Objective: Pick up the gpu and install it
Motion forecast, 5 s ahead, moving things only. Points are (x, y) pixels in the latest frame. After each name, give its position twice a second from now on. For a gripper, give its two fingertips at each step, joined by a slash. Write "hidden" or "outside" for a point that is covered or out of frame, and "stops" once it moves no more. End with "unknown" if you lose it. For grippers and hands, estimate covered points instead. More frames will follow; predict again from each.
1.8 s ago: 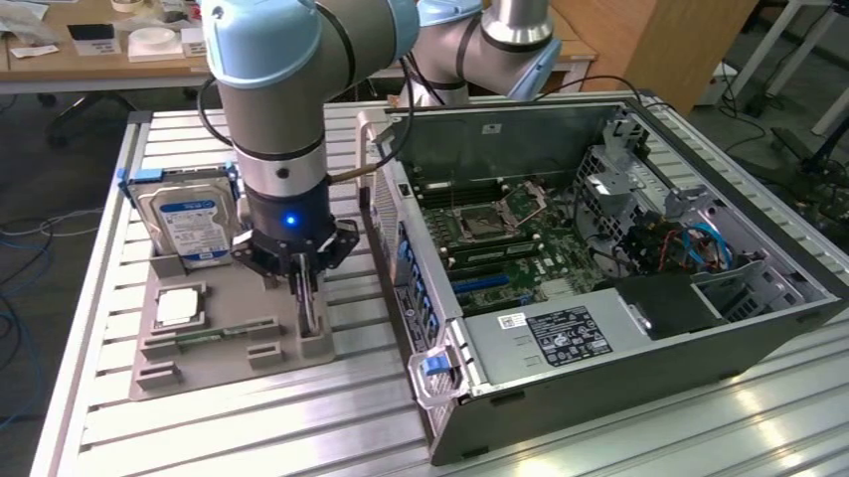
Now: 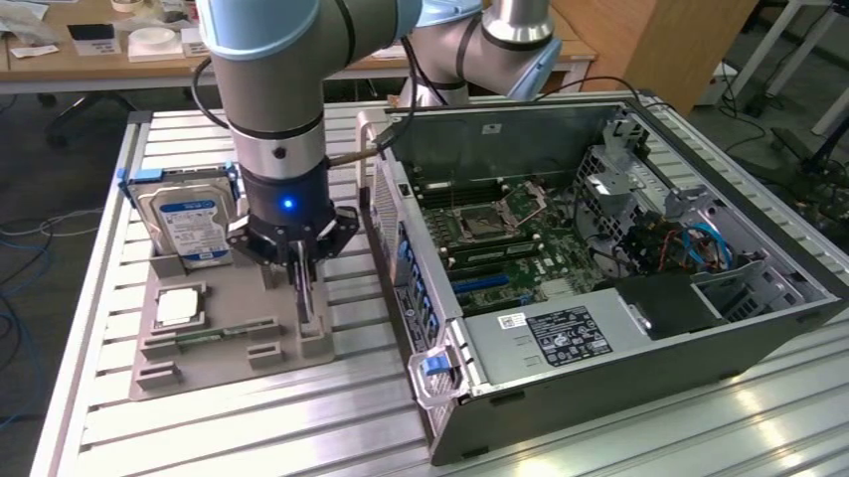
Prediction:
graphics card: (302, 274) (302, 271) (302, 268) (301, 264) (301, 262) stops
gripper: (310, 278)/(293, 280) (309, 274)/(293, 276) (309, 271)/(292, 273) (309, 268)/(292, 270) (308, 265)/(291, 267) stops

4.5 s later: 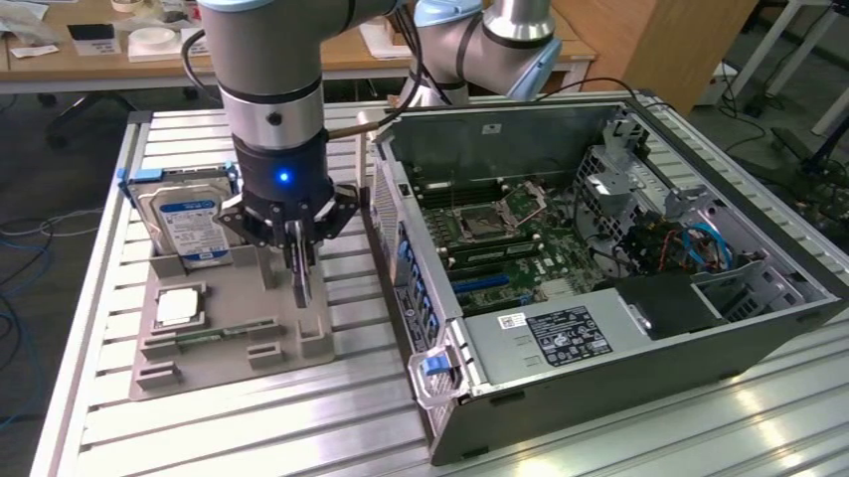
graphics card: (300, 257) (300, 256) (299, 255) (299, 253) (298, 251) (298, 250) (297, 248) (297, 246) stops

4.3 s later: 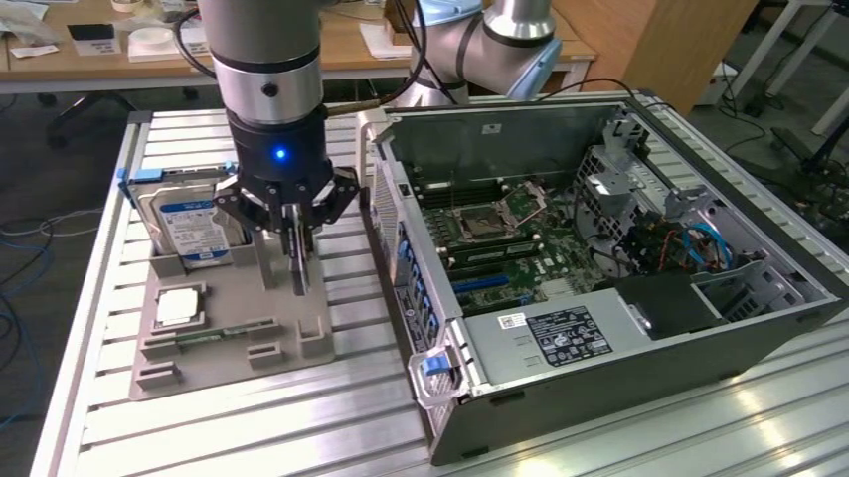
graphics card: (297, 242) (297, 241) (297, 239) (296, 237) (296, 235) (296, 234) (296, 233) (296, 231) stops

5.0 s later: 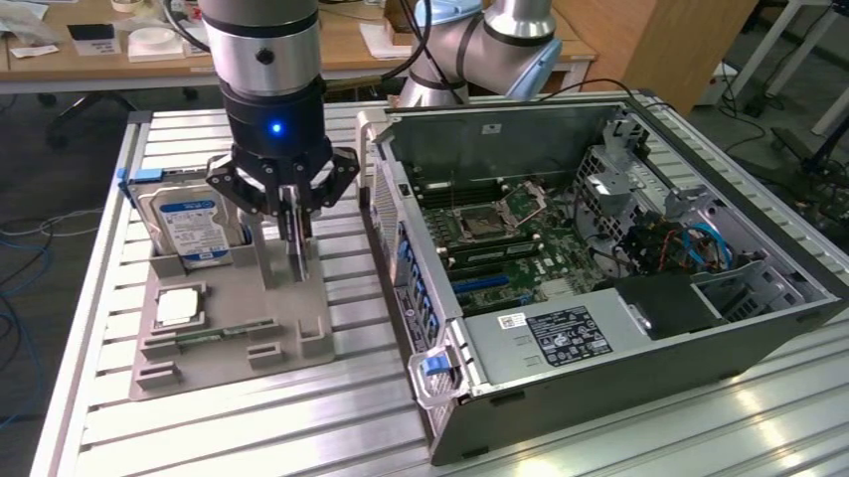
graphics card: (295, 225) (294, 220) (293, 216) (293, 214) (292, 212) (292, 210) (292, 208) (292, 206) stops
gripper: (304, 232)/(286, 234) (304, 226)/(285, 228) (303, 224)/(285, 226) (303, 223)/(284, 224) (303, 221)/(284, 223) (303, 219)/(284, 221) (302, 216)/(283, 218) (302, 214)/(283, 216) stops

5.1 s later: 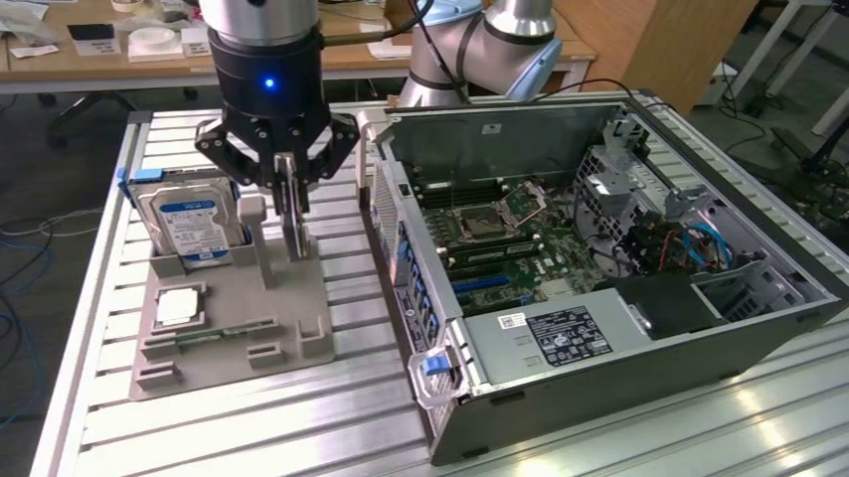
graphics card: (291, 199) (290, 196) (289, 193) (288, 186) (287, 179) (286, 174) (286, 171) (285, 167) (284, 164) (284, 160) (283, 156)
gripper: (301, 208)/(282, 209) (301, 206)/(282, 207) (301, 203)/(281, 205) (300, 198)/(280, 200) (299, 191)/(279, 193) (299, 186)/(278, 187) (298, 182)/(278, 183) (298, 179)/(277, 181) (297, 176)/(277, 177) (297, 172)/(276, 173) (297, 168)/(276, 170)

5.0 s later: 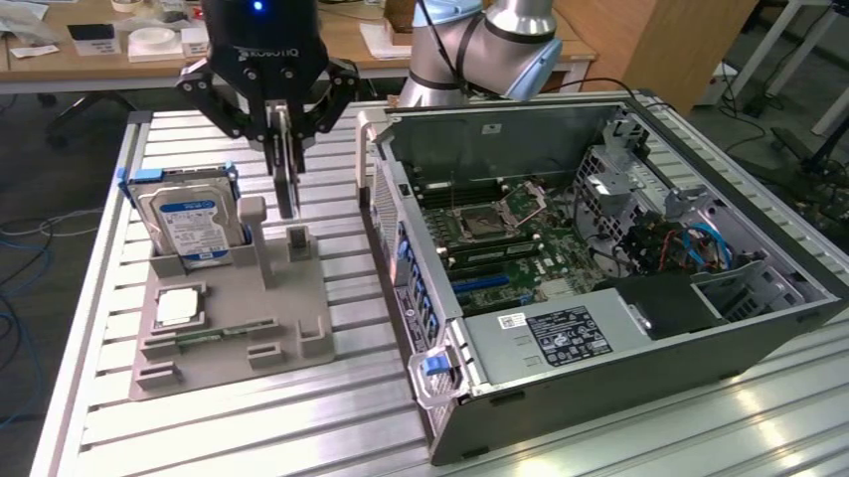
graphics card: (283, 156) (283, 154) (283, 152) (285, 152) (292, 152) (301, 151) (312, 150) (322, 149) (331, 148) (344, 147) (352, 147)
gripper: (297, 168)/(276, 170) (296, 165)/(275, 166) (296, 164)/(275, 166) (297, 164)/(276, 165) (304, 164)/(283, 165) (312, 163)/(291, 164) (319, 162)/(298, 164) (328, 161)/(308, 163) (338, 160)/(318, 162) (348, 160)/(328, 161) (356, 159)/(336, 160)

